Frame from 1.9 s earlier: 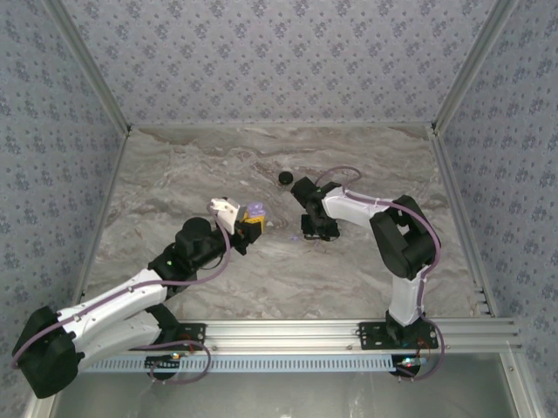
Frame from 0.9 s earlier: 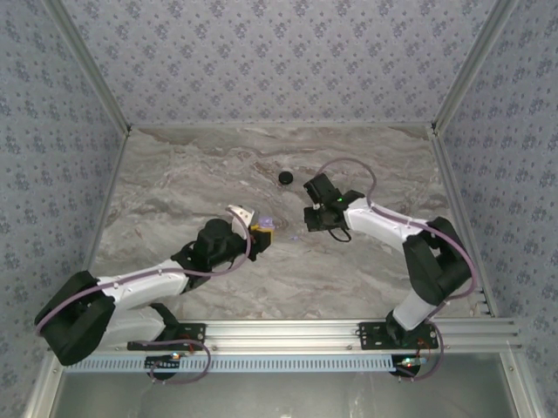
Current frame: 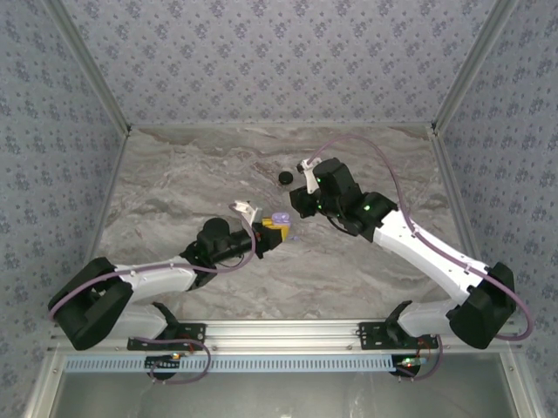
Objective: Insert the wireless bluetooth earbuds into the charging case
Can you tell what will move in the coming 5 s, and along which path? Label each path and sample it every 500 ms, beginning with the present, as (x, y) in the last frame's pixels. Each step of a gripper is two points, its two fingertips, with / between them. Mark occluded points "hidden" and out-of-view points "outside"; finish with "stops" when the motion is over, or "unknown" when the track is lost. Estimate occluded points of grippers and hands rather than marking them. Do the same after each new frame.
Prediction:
purple charging case: (280, 219) (284, 211) (286, 208) (286, 207) (286, 207) (286, 207) (286, 207) (285, 207) (282, 211) (280, 212) (277, 214)
robot's left gripper: (283, 225)/(287, 228) (289, 216)/(292, 219) (291, 214)/(294, 217) (291, 213)/(294, 216) (291, 213)/(294, 216) (291, 213)/(294, 216) (291, 213)/(294, 215) (290, 212)/(293, 215) (287, 216)/(290, 220) (285, 218)/(288, 222) (282, 217)/(285, 221)
robot's right gripper: (293, 195)/(297, 193) (289, 197)/(293, 195) (288, 198)/(292, 196) (286, 199)/(291, 197) (287, 202)/(291, 200) (287, 204)/(291, 202) (286, 205)/(293, 202) (284, 207)/(295, 201) (286, 211)/(301, 204) stops

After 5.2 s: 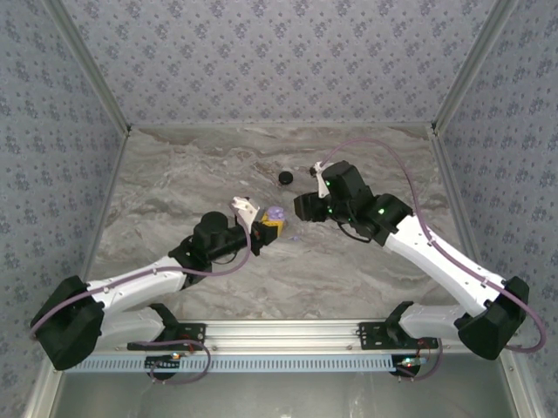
purple charging case: (275, 214) (263, 214) (258, 213) stops
first purple earbud: (278, 216) (267, 215) (261, 214) stops
robot's left gripper: (277, 219)/(281, 223) (264, 220)/(268, 223) (259, 219)/(264, 222) stops
robot's right gripper: (298, 203)/(314, 200) (307, 226)/(316, 225) (300, 245)/(303, 245) (299, 241)/(300, 241) (295, 233)/(296, 233) (293, 231)/(297, 231) (284, 231)/(294, 228) (285, 234)/(295, 231) stops

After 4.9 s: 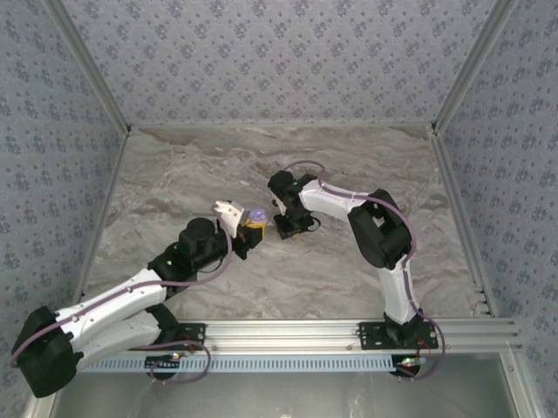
purple charging case: (257, 216) (259, 218) (265, 222) (274, 220) (279, 212) (283, 207) (284, 204) (285, 201) stops
first purple earbud: (261, 217) (263, 219) (269, 223) (277, 221) (282, 213) (286, 208) hidden hidden hidden hidden hidden
robot's left gripper: (259, 221)/(264, 225) (260, 222)/(265, 225) (266, 229)/(271, 231) (275, 226)/(280, 228) (282, 217)/(286, 219) (286, 212)/(290, 215) (291, 203)/(294, 206) stops
robot's right gripper: (286, 237)/(292, 234) (290, 234)/(295, 233) (303, 227)/(307, 227) (302, 210)/(306, 211) (299, 197)/(302, 197) (290, 186)/(294, 186) (285, 189)/(289, 188) (284, 191)/(288, 190) stops

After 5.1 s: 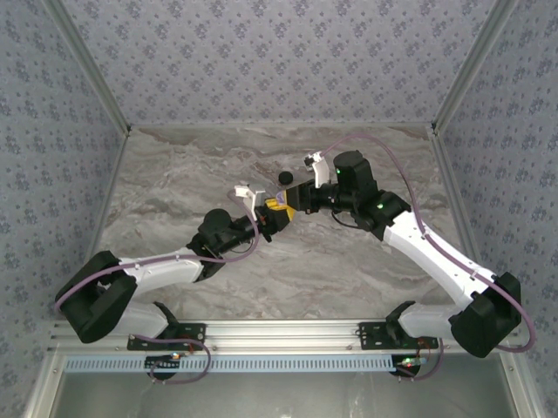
purple charging case: (284, 198) (284, 200) (284, 203) (283, 204) (283, 205) stops
robot's left gripper: (289, 203)/(293, 206) (289, 204)/(292, 207) (289, 207)/(293, 211) (289, 209)/(292, 214) stops
robot's right gripper: (283, 195)/(288, 193) (283, 197)/(290, 194) (284, 201)/(291, 197) (285, 200)/(292, 197) (283, 201)/(288, 199) (278, 203)/(284, 200) (279, 201)/(286, 197) (283, 201)/(290, 198) (281, 206)/(288, 202) (278, 208)/(286, 204) (289, 197)/(298, 194)

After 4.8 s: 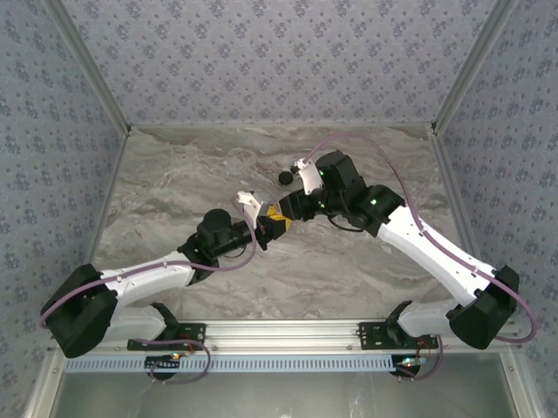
robot's left gripper: (287, 212)/(290, 216) (288, 215)/(291, 219) (292, 219)/(294, 224) (293, 219)/(296, 223) (293, 217)/(296, 221) (287, 199)/(291, 202) (282, 194)/(287, 193) (287, 200)/(292, 199) (287, 206)/(292, 205) (283, 209)/(293, 207) (266, 204)/(283, 201)
robot's right gripper: (280, 205)/(288, 201) (309, 195)/(313, 195) (300, 203)/(301, 203) (294, 207)/(295, 207) (297, 205)/(298, 205) (313, 201)/(316, 200) (326, 203)/(329, 203) (328, 204)/(333, 203) (329, 205)/(334, 204) (329, 205)/(335, 204) (334, 206)/(344, 205)

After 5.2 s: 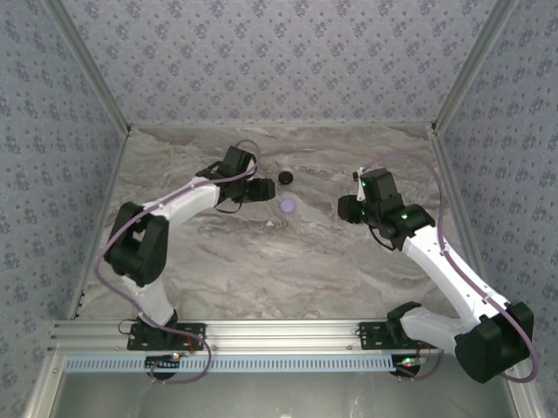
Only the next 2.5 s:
robot's left gripper: (252, 195)/(271, 193) (205, 193)/(230, 191) (175, 197)/(206, 195) (156, 201)/(187, 198) (161, 199)/(192, 198) (163, 199)/(193, 198)
robot's right gripper: (343, 205)/(354, 205) (375, 208)/(394, 210) (389, 209)/(421, 218) (396, 206)/(426, 217) (384, 200)/(414, 208) (380, 199)/(410, 204)

